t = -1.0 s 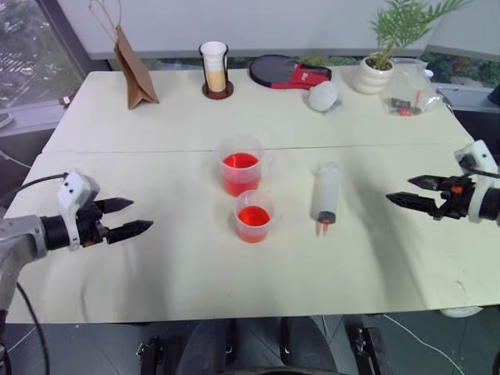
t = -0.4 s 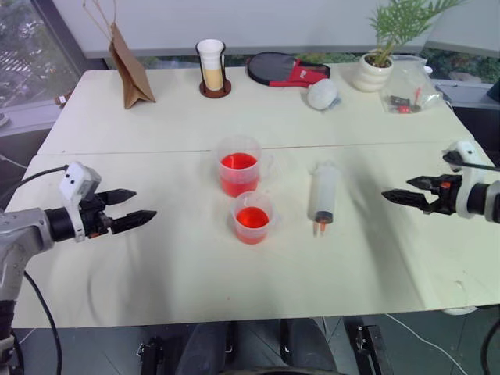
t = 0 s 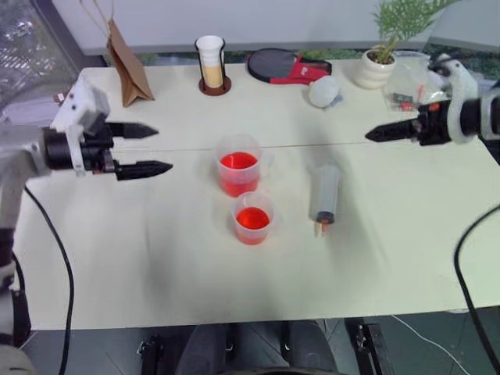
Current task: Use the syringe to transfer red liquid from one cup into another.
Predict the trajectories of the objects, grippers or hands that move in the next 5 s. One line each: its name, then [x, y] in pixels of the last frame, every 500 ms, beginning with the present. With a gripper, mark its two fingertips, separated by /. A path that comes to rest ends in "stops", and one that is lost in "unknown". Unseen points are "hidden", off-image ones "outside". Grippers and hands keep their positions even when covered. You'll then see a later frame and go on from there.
clear plastic syringe: [327, 193] [326, 193] [320, 169] [289, 68] [248, 98] [226, 122] [226, 125] [229, 123] [229, 118] [224, 110] [255, 61]
left gripper: [159, 132]/[173, 166] [197, 152]/[200, 192] [191, 168]/[198, 205] [164, 145]/[177, 175] [172, 88]/[188, 124] [192, 56]/[210, 93] [209, 60]/[219, 92] [222, 73]/[223, 79] [221, 63]/[223, 70] [200, 47]/[210, 76] [161, 84]/[173, 106]
right gripper: [365, 136]/[372, 134] [323, 178]/[349, 181] [306, 163]/[324, 162] [279, 60]/[285, 55] [239, 99]/[248, 86] [216, 127]/[228, 111] [215, 131]/[228, 115] [218, 126]/[231, 112] [218, 123]/[232, 111] [213, 119]/[228, 107] [243, 59]/[262, 52]

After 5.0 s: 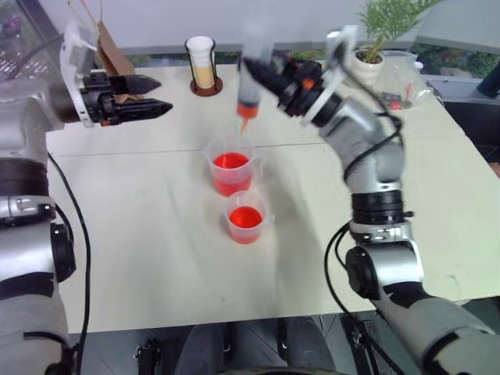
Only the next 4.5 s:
clear plastic syringe: [255, 61] [262, 127] [248, 150] [248, 150] [253, 151] [254, 166] [261, 167] [280, 118] [310, 151] [347, 191]
left gripper: [161, 84]/[173, 106] [191, 91]/[202, 114] [225, 50]/[227, 82] [256, 63]/[250, 90] [257, 85]/[256, 93] [260, 108]/[258, 116] [263, 112]/[261, 120] [236, 89]/[240, 109] [230, 122]/[234, 147] [243, 173]/[248, 204]
right gripper: [243, 59]/[262, 52] [246, 135]/[268, 123] [233, 159]/[253, 146] [233, 160]/[253, 147] [237, 160]/[258, 147] [241, 169]/[260, 154] [248, 169]/[266, 153] [266, 123]/[290, 107] [296, 148]/[318, 140] [335, 178]/[353, 180]

